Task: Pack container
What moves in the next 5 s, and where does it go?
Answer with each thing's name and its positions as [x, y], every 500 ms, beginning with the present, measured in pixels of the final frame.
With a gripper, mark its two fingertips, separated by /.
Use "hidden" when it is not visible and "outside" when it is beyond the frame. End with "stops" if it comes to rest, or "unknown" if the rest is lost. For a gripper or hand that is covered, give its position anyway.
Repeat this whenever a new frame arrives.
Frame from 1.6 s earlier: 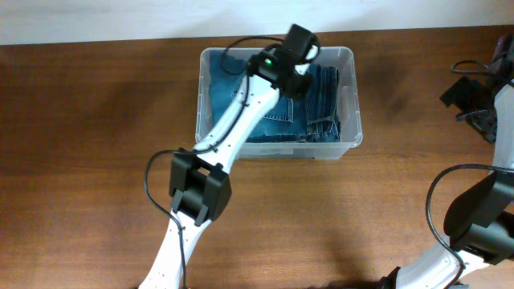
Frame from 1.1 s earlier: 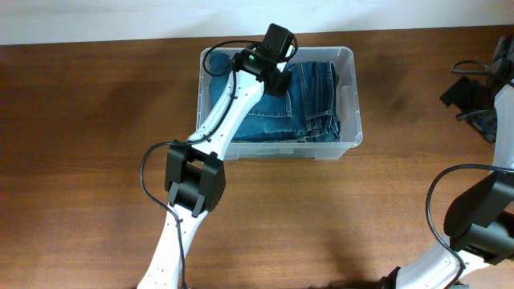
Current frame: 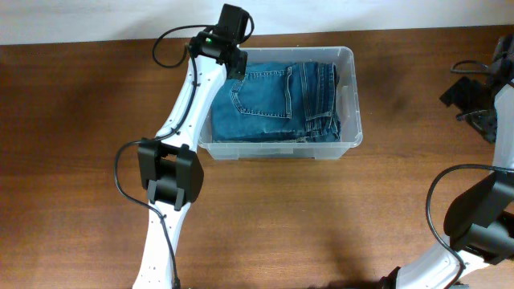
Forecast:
robot's left gripper: [224, 65]/[224, 65] [224, 71]/[224, 71] [227, 72]/[227, 72] [216, 42]/[235, 45] [181, 61]/[227, 68] [143, 108]/[200, 114] [128, 170]/[186, 174] [138, 168]/[193, 177] [171, 154]/[214, 173] [142, 165]/[186, 173] [129, 171]/[175, 176]

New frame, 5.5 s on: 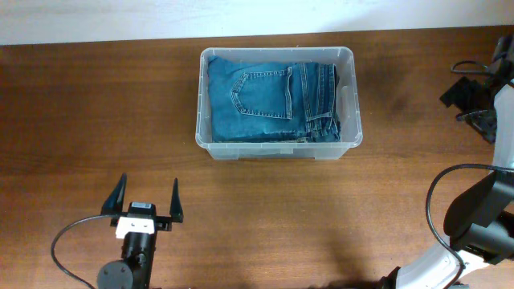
robot's right gripper: [452, 103]/[485, 130] [452, 103]/[485, 130] [452, 103]/[485, 130] [452, 103]/[485, 130] [450, 102]/[483, 128] [444, 72]/[484, 101] [419, 120]/[462, 147] [390, 155]/[434, 168] [376, 162]/[417, 169] [364, 166]/[406, 166] [359, 172]/[401, 170]

